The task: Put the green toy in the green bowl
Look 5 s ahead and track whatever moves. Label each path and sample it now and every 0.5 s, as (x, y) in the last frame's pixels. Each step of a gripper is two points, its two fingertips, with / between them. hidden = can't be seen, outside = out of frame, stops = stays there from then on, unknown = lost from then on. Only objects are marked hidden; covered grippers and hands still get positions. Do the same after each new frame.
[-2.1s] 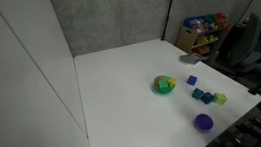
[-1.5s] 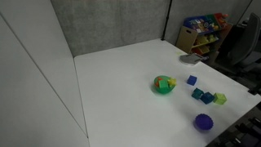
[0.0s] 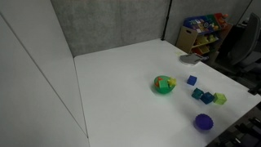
dark teal toy: (198, 94) (198, 94) (198, 94) (198, 94) (198, 94) (198, 94) (198, 94) (198, 91) (198, 84) (192, 73) (183, 68)
gripper: outside (245, 46)/(233, 49) (225, 55)/(213, 56) (214, 64)/(203, 66) (209, 76)/(198, 78) (205, 85)/(196, 87) (204, 88)/(195, 92) (200, 89)/(197, 91) (200, 83)/(197, 84) (194, 66)/(191, 67) (182, 58)/(179, 58)

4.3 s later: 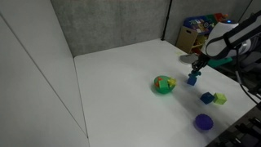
dark teal toy: (195, 74) (186, 70) (177, 66) (174, 65) (172, 68) (169, 72) (167, 75) (167, 77) (171, 80) (174, 83) (176, 84)
green bowl: (164, 85) (164, 85) (164, 85) (164, 85) (164, 85) (164, 85) (164, 85) (164, 86) (167, 89) (170, 91) (170, 92)
gripper: (197, 72)/(194, 73) (186, 59)/(183, 59) (177, 60)/(174, 60) (176, 63)/(174, 63) (176, 65)/(173, 66) (171, 70)/(168, 71) (168, 73)/(166, 73) (169, 75)/(166, 75) (172, 78)/(170, 79) (178, 81)/(174, 82) (183, 77)/(174, 81)

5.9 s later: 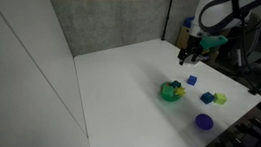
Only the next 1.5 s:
gripper: (193, 62)/(182, 65) (213, 48)/(201, 51) (237, 22)/(224, 24) (250, 5)/(236, 6)

